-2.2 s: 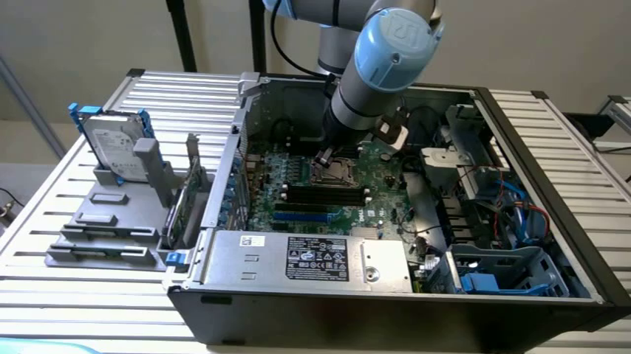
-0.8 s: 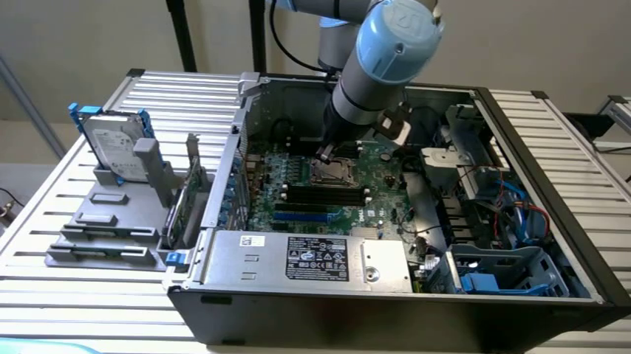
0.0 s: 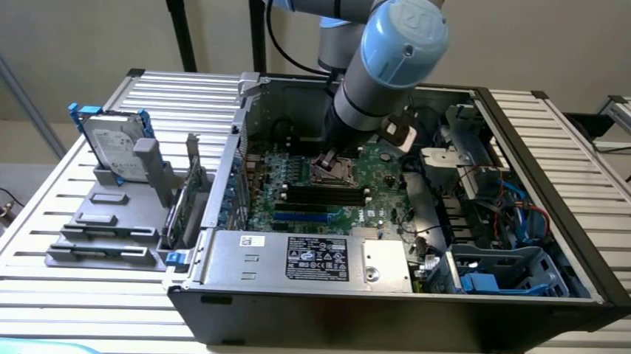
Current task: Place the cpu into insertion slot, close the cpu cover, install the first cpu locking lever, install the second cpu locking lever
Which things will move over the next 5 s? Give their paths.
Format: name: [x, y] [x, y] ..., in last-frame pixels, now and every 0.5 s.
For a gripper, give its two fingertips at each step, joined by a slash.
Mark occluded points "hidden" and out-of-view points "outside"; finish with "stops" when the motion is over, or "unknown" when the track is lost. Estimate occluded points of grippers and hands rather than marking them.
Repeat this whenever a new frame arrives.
gripper: [328, 159]/[329, 158] [327, 161]/[327, 160] [325, 162]/[325, 162] [323, 163]/[323, 163] [321, 166]/[322, 165] [319, 170]/[319, 170] [315, 170]/[315, 170] stops

